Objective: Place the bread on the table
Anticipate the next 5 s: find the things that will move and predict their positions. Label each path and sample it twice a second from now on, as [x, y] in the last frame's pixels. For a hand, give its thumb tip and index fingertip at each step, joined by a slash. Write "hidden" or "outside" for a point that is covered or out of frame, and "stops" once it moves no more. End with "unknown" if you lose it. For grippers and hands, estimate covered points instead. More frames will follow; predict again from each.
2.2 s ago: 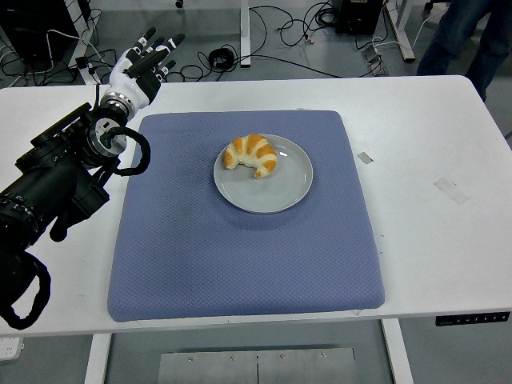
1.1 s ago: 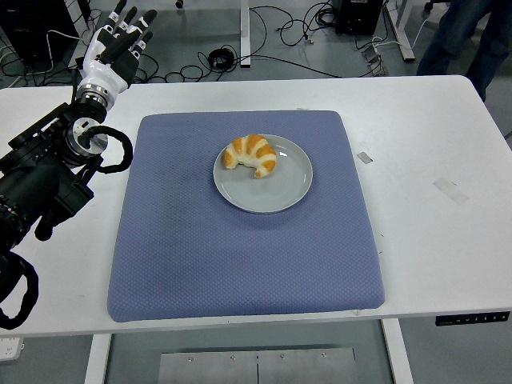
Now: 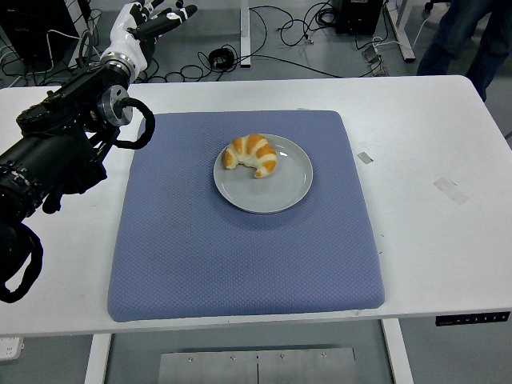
golden striped croissant: [250, 154] [250, 154] [250, 154] [250, 154] [250, 154] [250, 154] [250, 154] [250, 154] [250, 157] [245, 154] [220, 126]
white and black robot hand: [195, 8]/[162, 0] [236, 37]/[207, 5] [243, 86]/[240, 33] [242, 131]/[253, 82] [241, 146]/[256, 97] [247, 155]/[265, 108] [252, 162]/[274, 116] [249, 167]/[271, 126] [249, 166]/[268, 134] [248, 154]/[259, 139] [223, 125]/[233, 111]

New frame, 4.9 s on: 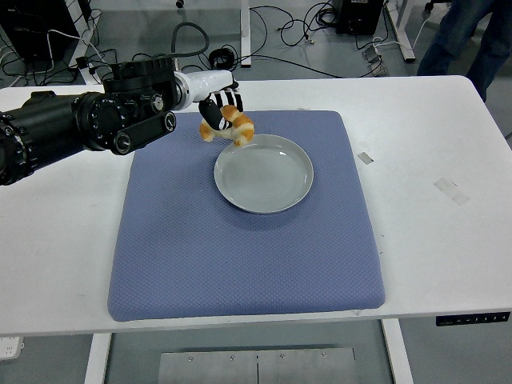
golden striped croissant: [228, 126] [192, 128] [187, 141] stops
white and black robot hand: [230, 125]/[241, 110] [194, 127]/[202, 113] [190, 141]/[198, 127] [192, 143]/[203, 119] [193, 146]/[209, 97] [176, 118]/[194, 60] [163, 89]/[168, 33] [158, 62]/[141, 12] [163, 55]/[134, 8] [161, 60]/[127, 22] [162, 61]/[127, 29]

